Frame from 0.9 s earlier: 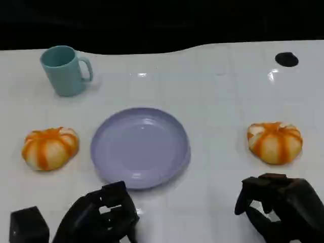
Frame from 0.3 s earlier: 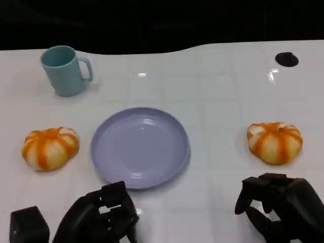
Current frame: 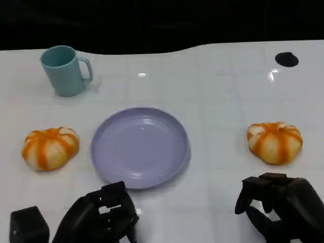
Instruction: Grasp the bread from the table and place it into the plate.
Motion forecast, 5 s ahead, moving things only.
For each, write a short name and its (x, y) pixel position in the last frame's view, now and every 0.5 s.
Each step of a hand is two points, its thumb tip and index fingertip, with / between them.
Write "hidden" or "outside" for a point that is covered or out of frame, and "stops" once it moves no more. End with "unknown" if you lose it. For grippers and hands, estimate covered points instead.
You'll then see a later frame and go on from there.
orange striped bread roll: (275, 143) (275, 143) (275, 143) (275, 143) (275, 143) (275, 143) (275, 143) (275, 142) (269, 140) (240, 137) (211, 133)
hand on the right: (247, 208)/(237, 213) (244, 206)/(233, 210) (241, 199)/(227, 183) (255, 190)/(241, 156) (267, 181)/(254, 131) (271, 172)/(259, 119) (269, 164)/(255, 118) (269, 162)/(255, 124) (263, 159)/(249, 129) (234, 158)/(222, 131) (205, 156)/(194, 133)

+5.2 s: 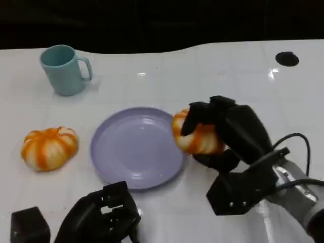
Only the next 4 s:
orange striped bread roll: (200, 131) (164, 131) (153, 136) (146, 148) (143, 152) stops
hand on the right: (193, 155)/(183, 134) (157, 154)/(147, 134) (150, 159)/(131, 129) (154, 158)/(136, 117) (173, 162)/(156, 119) (213, 172)/(199, 150) (247, 186)/(237, 187) (253, 199)/(242, 203) (254, 196)/(244, 199)

